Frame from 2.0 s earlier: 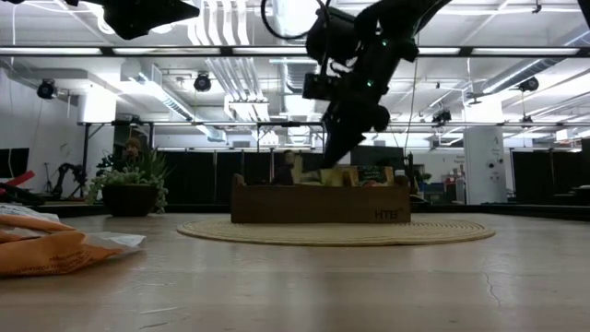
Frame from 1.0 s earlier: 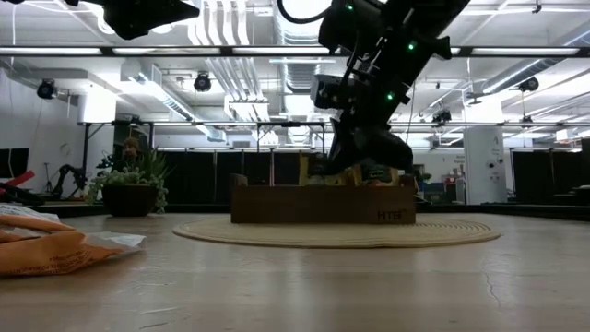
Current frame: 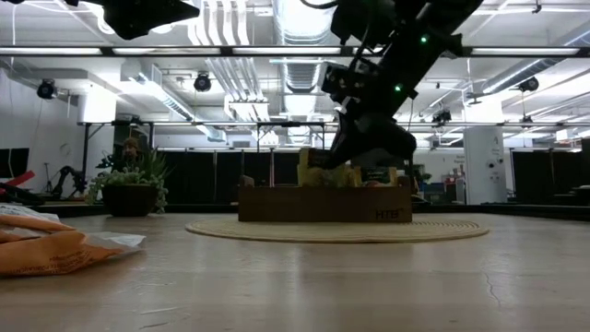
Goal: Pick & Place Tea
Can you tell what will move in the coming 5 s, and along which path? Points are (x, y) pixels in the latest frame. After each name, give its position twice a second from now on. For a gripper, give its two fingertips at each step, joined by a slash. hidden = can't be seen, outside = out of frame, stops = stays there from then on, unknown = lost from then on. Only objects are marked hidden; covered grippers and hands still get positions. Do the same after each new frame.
robot's left gripper: (187, 8)/outside (187, 8)/outside (189, 8)/outside (189, 7)/outside (190, 26)/(192, 16) (193, 76)/(202, 73) (204, 88)/(211, 83) (207, 92)/(214, 86) (207, 92)/(214, 87) (207, 94)/(213, 88) (206, 102)/(213, 91)
robot's right gripper: (329, 166)/(329, 166) (327, 176)/(327, 176) (327, 176)/(327, 173) (343, 132)/(343, 131) (368, 134)/(373, 133) (382, 165)/(391, 168) (366, 195)/(376, 197) (365, 211)/(378, 214) (372, 218)/(377, 218) (365, 200)/(365, 200) (341, 144)/(342, 144)

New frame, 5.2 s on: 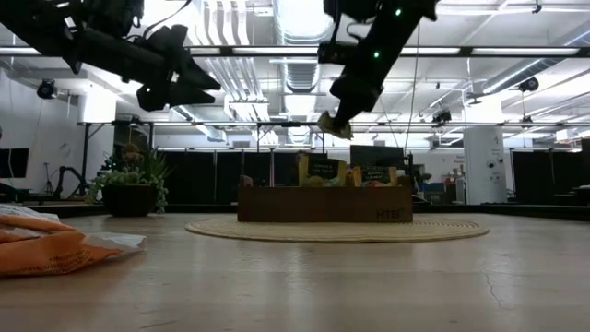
yellow tea packet: (335, 125) (312, 101) (313, 134) (319, 151) (324, 162) (323, 164) (321, 164) (319, 164) (320, 167) (322, 170) (322, 173)
robot's left gripper: (207, 98)/(214, 87) (210, 87)/(214, 72) (210, 85)/(211, 67) (207, 75)/(208, 58) (206, 75)/(207, 57) stops
robot's right gripper: (338, 127)/(338, 127) (316, 102)/(316, 101) (316, 135)/(316, 134) (323, 143)/(323, 143) (325, 155)/(325, 154) (328, 159)/(328, 158) (314, 181)/(314, 180) (320, 156)/(320, 155) (330, 157)/(330, 156) (329, 160)/(329, 159) (325, 168)/(325, 167)

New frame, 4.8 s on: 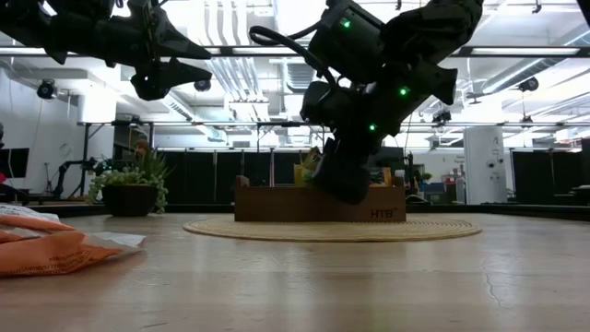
yellow tea packet: (318, 184) (318, 184) (317, 184) (316, 184) (315, 184) (315, 184) (315, 184) (315, 184) (315, 184) (313, 184) (306, 184)
wooden tea box: (320, 202) (320, 202) (320, 202) (319, 202) (317, 202) (317, 202) (317, 202) (317, 202) (317, 202) (314, 202) (307, 202)
round woven placemat: (332, 228) (332, 228) (332, 228) (331, 228) (330, 228) (330, 228) (330, 228) (330, 228) (330, 228) (326, 228) (317, 229)
robot's right gripper: (326, 166)/(326, 165) (324, 171)/(326, 163) (320, 180)/(324, 163) (317, 170)/(322, 154) (312, 168)/(317, 154) (309, 167)/(315, 153) (295, 158)/(300, 147) (295, 150)/(296, 150) (294, 136)/(294, 136) (314, 166)/(314, 166) (302, 188)/(302, 188)

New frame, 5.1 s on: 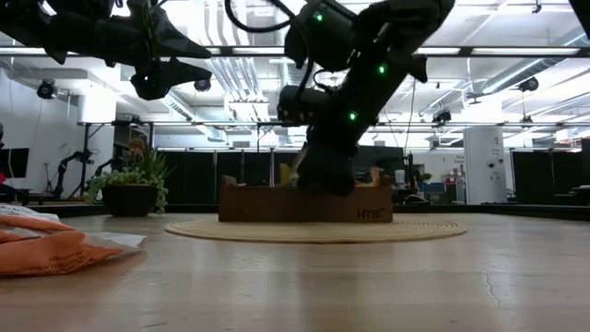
robot's right gripper: (300, 185)/(300, 185) (297, 179)/(297, 178) (292, 172)/(292, 172) (297, 162)/(297, 162) (295, 173)/(295, 173) (296, 150)/(296, 150) (293, 185)/(293, 185) (304, 145)/(304, 144) (297, 163)/(297, 162) (296, 186)/(296, 186) (306, 141)/(306, 141)

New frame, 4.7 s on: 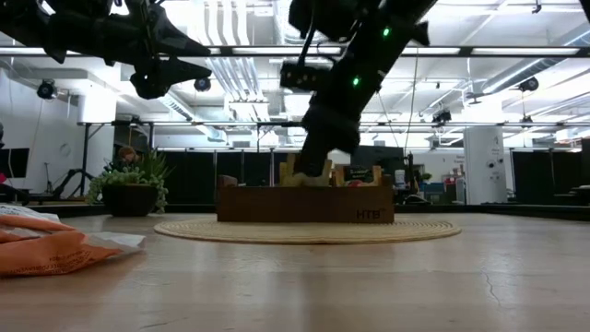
robot's left gripper: (202, 70)/(202, 52) (202, 70)/(202, 52) (202, 70)/(202, 52) (202, 70)/(202, 52) (202, 70)/(202, 52) (202, 71)/(202, 53) (202, 71)/(202, 53) (202, 71)/(202, 53) (201, 71)/(200, 53) (191, 37)/(180, 13) (155, 59)/(149, 33)
robot's right gripper: (299, 166)/(299, 166) (315, 131)/(315, 131) (360, 73)/(360, 73) (401, 75)/(401, 75) (417, 54)/(417, 54) (450, 41)/(449, 41) (472, 38)/(472, 38) (472, 68)/(472, 68) (470, 87)/(470, 87) stops

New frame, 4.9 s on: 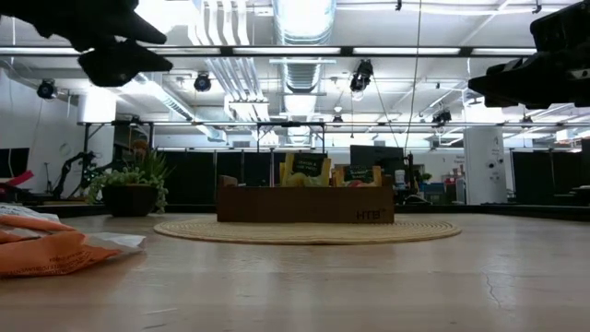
white and orange Tazo tea packet: (24, 219) (24, 219) (24, 219) (24, 219) (24, 219) (24, 219) (24, 219) (28, 218) (35, 218) (43, 216) (98, 182)
robot's left gripper: (164, 60)/(158, 36) (114, 69)/(108, 39) (77, 141)/(83, 114) (53, 116)/(63, 97) outside/(11, 150) outside outside outside outside outside (66, 144)/(66, 144)

